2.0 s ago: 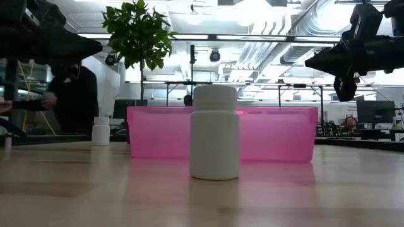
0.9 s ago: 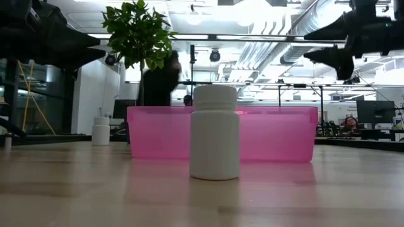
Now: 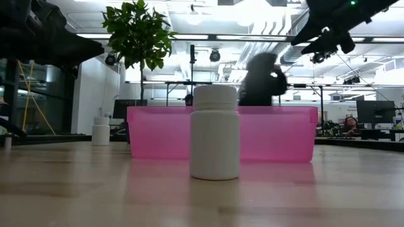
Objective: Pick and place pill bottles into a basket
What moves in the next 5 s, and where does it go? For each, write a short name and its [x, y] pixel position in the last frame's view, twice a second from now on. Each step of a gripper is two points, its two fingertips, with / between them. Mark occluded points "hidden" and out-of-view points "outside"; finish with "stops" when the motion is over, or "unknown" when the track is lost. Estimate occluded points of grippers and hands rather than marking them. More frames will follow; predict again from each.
robot's right gripper: [289, 45]/[299, 52] [276, 58]/[288, 65] [264, 46]/[276, 52] [272, 65]/[286, 69] [274, 72]/[287, 75] [282, 45]/[296, 50] [281, 58]/[294, 61] [279, 65]/[292, 68] [275, 73]/[290, 75] [286, 96]/[301, 96] [284, 113]/[299, 112]

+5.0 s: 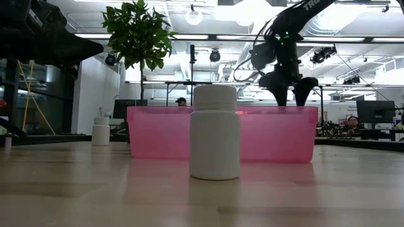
robot's right gripper: [284, 113]/[299, 112] [278, 117]/[294, 116] [277, 117]/[293, 117] [277, 123]/[293, 122] [279, 124]/[295, 123] [280, 131]/[296, 130] [290, 135]/[304, 132] [287, 135]/[301, 133] stops

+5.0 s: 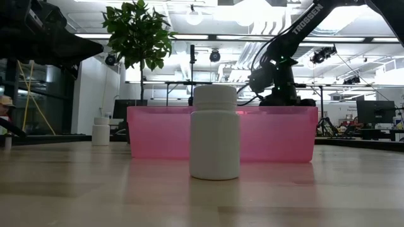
robot's right gripper: [289, 134]/[300, 133] [290, 134]/[299, 133] [290, 134]/[299, 133] [291, 134]/[300, 133] [293, 134]/[303, 132] [294, 134]/[303, 132] [294, 133]/[304, 132] [287, 122]/[296, 122] [280, 108]/[288, 108] [276, 100]/[283, 101] [273, 96]/[280, 98]

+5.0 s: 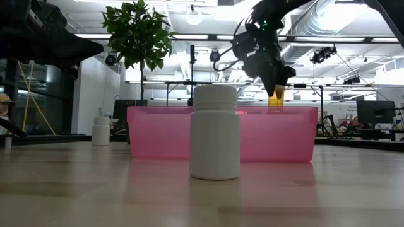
amber pill bottle: [276, 100] [273, 96] [270, 92] [265, 88] [261, 86] [258, 88] [256, 91] [254, 95] [254, 106] [255, 117] hidden
robot's right gripper: [273, 96]/[280, 98] [269, 93]/[276, 95] [267, 89]/[274, 92] [263, 84]/[269, 89] [258, 81]/[265, 87] [248, 81]/[255, 88] [248, 87]/[256, 93] [249, 90]/[256, 95] [252, 102]/[258, 106] [254, 114]/[259, 117] [250, 121]/[256, 123]

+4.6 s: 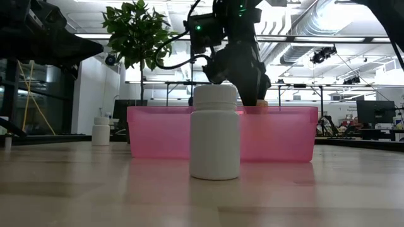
robot's right gripper: [253, 115]/[258, 118] [251, 122]/[256, 124] [252, 123]/[259, 125] [251, 120]/[259, 123] [215, 90]/[227, 95] [198, 63]/[210, 72] [203, 45]/[211, 61] [224, 65]/[230, 76] [227, 74]/[234, 81] [233, 83]/[245, 90] [241, 94]/[254, 98]

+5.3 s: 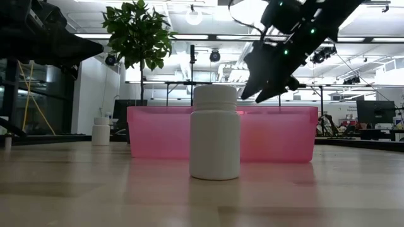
robot's right gripper: [241, 99]/[254, 102] [230, 115]/[243, 117] [221, 113]/[234, 116] [217, 112]/[229, 116] [214, 108]/[225, 110] [214, 112]/[225, 115] [208, 115]/[220, 118] [209, 117]/[223, 121] [208, 112]/[222, 117] [212, 119]/[226, 122] [214, 120]/[228, 122]

